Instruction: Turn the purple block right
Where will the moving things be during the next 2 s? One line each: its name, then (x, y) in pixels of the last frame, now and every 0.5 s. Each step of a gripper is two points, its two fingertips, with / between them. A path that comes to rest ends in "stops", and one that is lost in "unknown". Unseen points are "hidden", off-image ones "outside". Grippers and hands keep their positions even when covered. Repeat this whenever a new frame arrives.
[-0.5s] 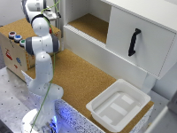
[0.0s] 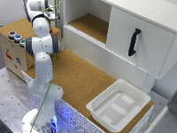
gripper: (47, 25)/(43, 25) (46, 25)/(42, 24) (44, 27)/(41, 26) (44, 29)/(41, 28) (44, 30)/(41, 28)

